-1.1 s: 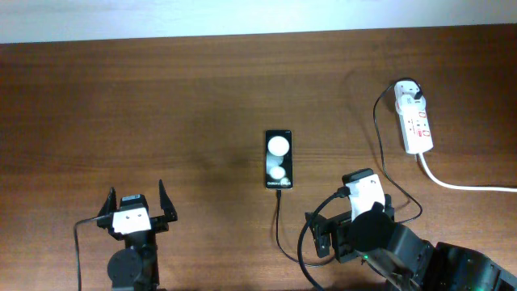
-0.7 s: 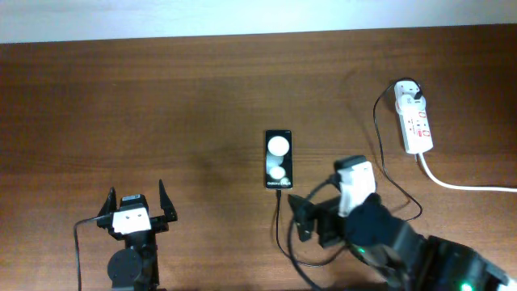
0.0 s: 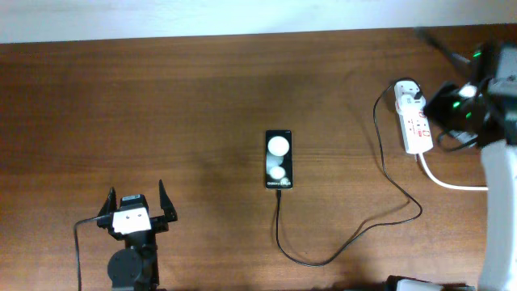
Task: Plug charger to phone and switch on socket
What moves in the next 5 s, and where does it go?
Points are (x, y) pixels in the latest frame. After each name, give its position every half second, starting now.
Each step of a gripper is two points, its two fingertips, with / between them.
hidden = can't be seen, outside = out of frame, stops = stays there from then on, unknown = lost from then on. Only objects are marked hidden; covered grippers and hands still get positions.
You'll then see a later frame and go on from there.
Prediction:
robot's right gripper: (434, 111)/(438, 114) (429, 112)/(429, 112) (430, 112)/(430, 112) (428, 112)/(428, 113) (422, 113)/(422, 113) (423, 119)/(423, 120) (449, 31)/(449, 31) (374, 47)/(374, 45) (456, 154)/(464, 149) outside outside

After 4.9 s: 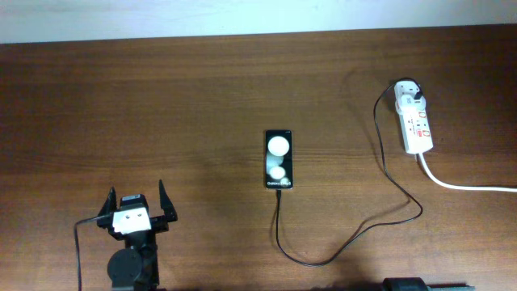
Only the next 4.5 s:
robot's right gripper: outside outside (399, 170)/(450, 167) (371, 170)/(413, 169) (366, 174)/(406, 173) (366, 174)/(406, 173) (366, 174)/(407, 173) (368, 175)/(412, 172) stops

